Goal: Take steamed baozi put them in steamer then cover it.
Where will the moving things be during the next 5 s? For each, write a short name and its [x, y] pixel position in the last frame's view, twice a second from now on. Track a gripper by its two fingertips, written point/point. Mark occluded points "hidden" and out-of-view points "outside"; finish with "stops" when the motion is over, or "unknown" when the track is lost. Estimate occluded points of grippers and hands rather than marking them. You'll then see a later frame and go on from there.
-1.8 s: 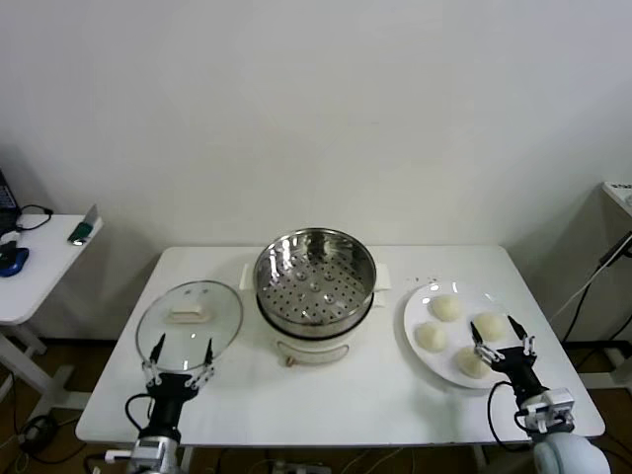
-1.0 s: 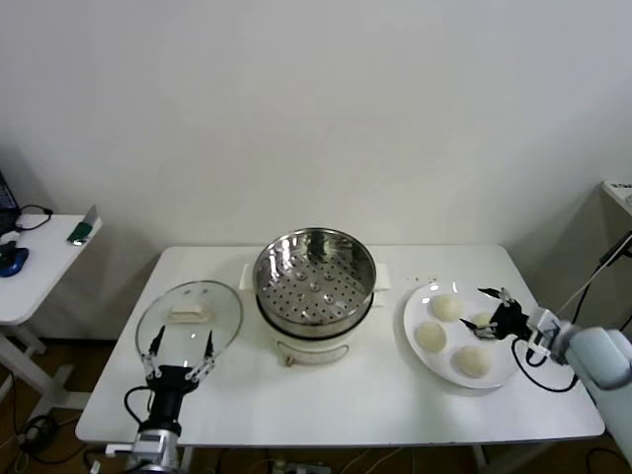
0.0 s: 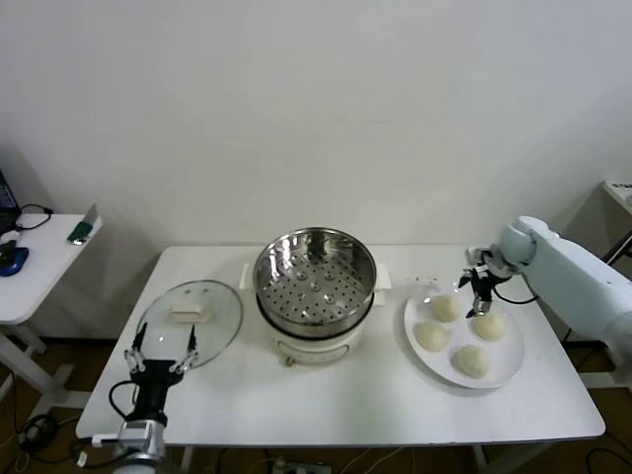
white baozi: [445, 307] [445, 307] [445, 307] [445, 305] [438, 286] [392, 240] [355, 234] [326, 254] [320, 263] stops
robot's left gripper: [144, 323]/[190, 325] [138, 325]/[185, 326] [135, 328]/[181, 328] [130, 333]/[176, 332] [127, 334]/[175, 333] [130, 338]/[177, 338] [129, 342]/[176, 341] [127, 347]/[174, 345] [128, 349]/[174, 347] [131, 347]/[177, 346] [137, 348]/[183, 347]
robot's right gripper: [461, 292]/[468, 321] [452, 295]/[459, 324] [448, 296]/[455, 323] [447, 295]/[455, 319] [429, 257]/[442, 280] [372, 214]/[397, 233] [321, 232]/[351, 240] [309, 255]/[338, 259] [308, 261]/[341, 264] [319, 243]/[354, 250] [385, 223]/[411, 250]

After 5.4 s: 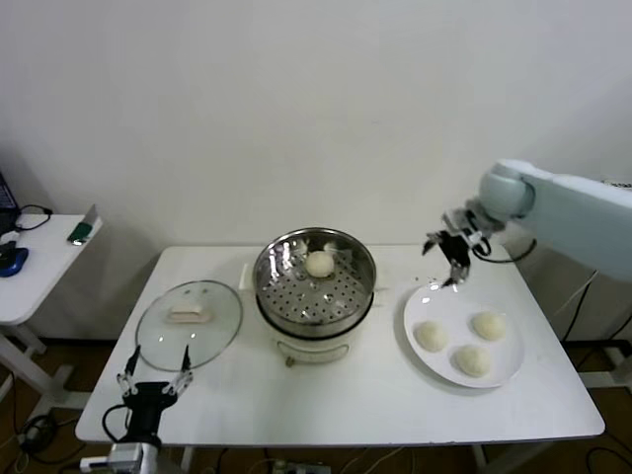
white baozi: [431, 337] [431, 337] [431, 337] [430, 309] [429, 281] [408, 241] [333, 235] [297, 268] [292, 280] [291, 286] [291, 286]
robot's left gripper: [138, 345]/[185, 344] [136, 351]/[183, 350] [133, 355]/[180, 354] [134, 356]/[180, 355] [137, 355]/[184, 354] [149, 356]/[195, 356] [158, 353]/[204, 355] [153, 352]/[200, 354] [151, 354]/[198, 355] stops
robot's right gripper: [437, 277]/[452, 311] [445, 315]/[455, 348] [433, 322]/[441, 354] [433, 324]/[439, 352] [436, 292]/[443, 318] [396, 217]/[400, 245] [323, 228]/[325, 256] [297, 264]/[301, 291] [295, 268]/[300, 299] [324, 248]/[332, 279] [408, 267]/[420, 300]

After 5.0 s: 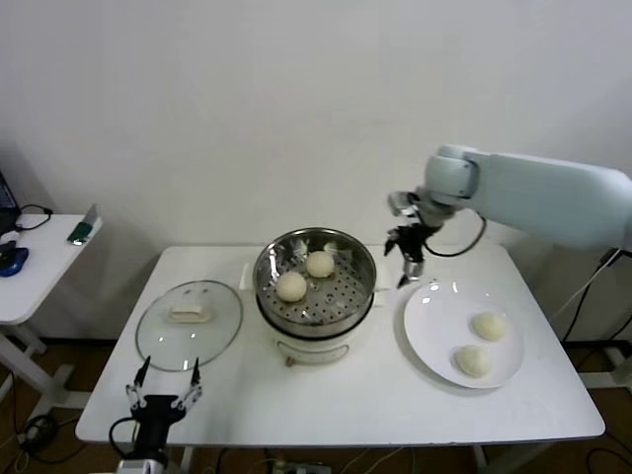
white baozi: [473, 361] [473, 361] [473, 361] [473, 360] [470, 354] [445, 304] [389, 257] [340, 274] [324, 303] [321, 308] [321, 308]
robot's left gripper: [148, 356]/[195, 357] [143, 360]/[190, 361] [143, 365]/[190, 366] [143, 367]/[190, 368] [141, 369]/[188, 370] [143, 371]/[190, 373] [141, 374]/[189, 375] [142, 370]/[189, 371] [139, 372]/[186, 373] [139, 372]/[187, 373] [143, 369]/[190, 371]
robot's right gripper: [408, 267]/[420, 300] [469, 319]/[485, 353] [476, 345]/[491, 380] [470, 346]/[485, 380] [468, 342]/[481, 370] [435, 278]/[459, 300] [361, 244]/[394, 252] [318, 285]/[351, 283] [310, 311]/[344, 306] [309, 290]/[347, 288] [377, 243]/[405, 267]

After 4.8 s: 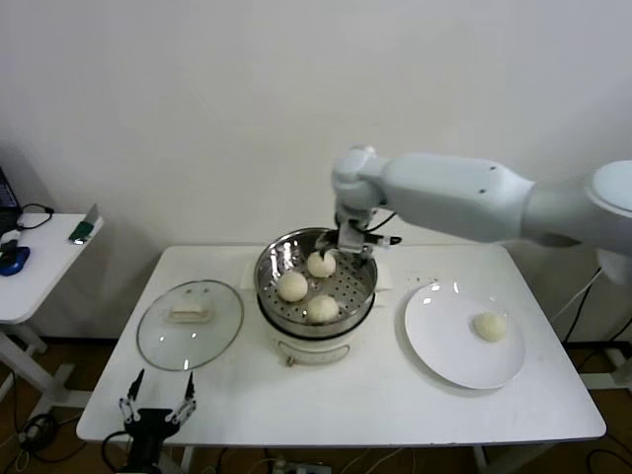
white baozi: [489, 326] [489, 326] [489, 326] [489, 326] [488, 324] [466, 293] [402, 229] [350, 248] [341, 273] [346, 283] [346, 283]
robot's left gripper: [142, 369]/[190, 370] [143, 370]/[190, 372] [142, 377]/[190, 379] [143, 377]/[190, 380] [143, 377]/[190, 379] [149, 372]/[196, 375] [161, 364]/[208, 368] [156, 360]/[204, 365] [154, 359]/[201, 364] stops
robot's right gripper: [339, 252]/[374, 265] [439, 263]/[459, 294] [483, 299]/[498, 330] [491, 311]/[504, 342] [490, 315]/[500, 341] [465, 280]/[471, 305] [397, 220]/[400, 246] [349, 239]/[351, 265] [349, 268]/[354, 294] [351, 268]/[355, 299] [347, 249]/[351, 279]

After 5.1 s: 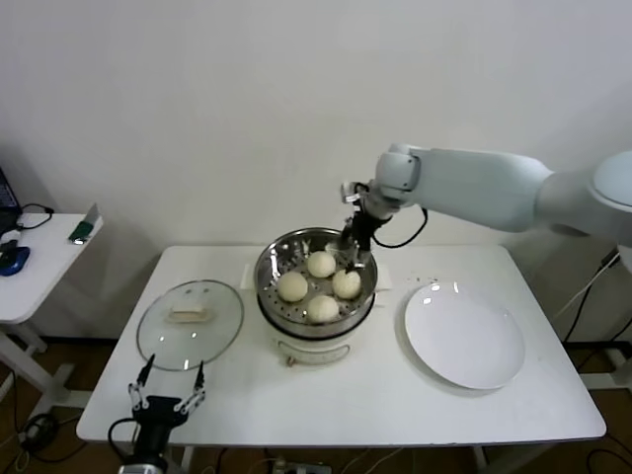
glass lid with white handle: [189, 325] [189, 325] [189, 325] [189, 325] [189, 325] [189, 325] [189, 325] [189, 325] [171, 315] [154, 305] [189, 289]
robot's left gripper: [153, 354]/[200, 359] [148, 340]/[197, 345] [148, 324]/[197, 331] [154, 312]/[187, 334] [172, 300]/[183, 325] [181, 293]/[187, 317] [185, 283]/[189, 305] [188, 284]/[190, 300] [178, 289]/[179, 292] [154, 272]/[155, 275] [161, 240]/[162, 243]
robot's right gripper: [345, 238]/[349, 270] [355, 204]/[348, 239] [393, 194]/[368, 221] [447, 233]/[413, 248] [481, 278]/[445, 287] [492, 295]/[456, 302] [494, 299]/[458, 306] [493, 300]/[456, 307] [491, 297]/[455, 305] [490, 292]/[454, 300] [479, 288]/[445, 298]

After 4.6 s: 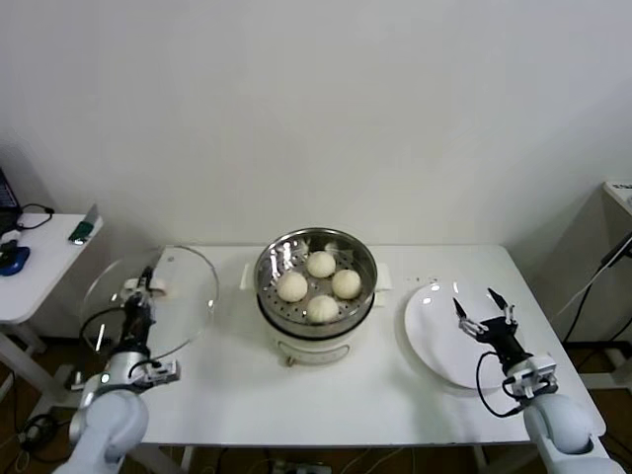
glass lid with white handle: [150, 303] [198, 285] [247, 268] [304, 269] [317, 274] stops
robot's left gripper: [148, 267]/[149, 269] [174, 236]/[176, 239] [247, 228]/[248, 231] [301, 229]/[301, 232] [318, 234]/[318, 237] [318, 238]/[319, 241] [317, 239]/[317, 242] [315, 239]/[316, 247] [305, 232]/[310, 258] [262, 236]/[284, 265] [176, 275]/[218, 290]
robot's right gripper: [489, 291]/[454, 300] [477, 288]/[443, 297] [474, 289]/[441, 299] [478, 293]/[446, 303] [478, 294]/[446, 305] [479, 295]/[446, 306] [479, 296]/[447, 307] [481, 299]/[448, 309] [478, 302]/[446, 312] [474, 301]/[442, 311] [468, 298]/[436, 308]

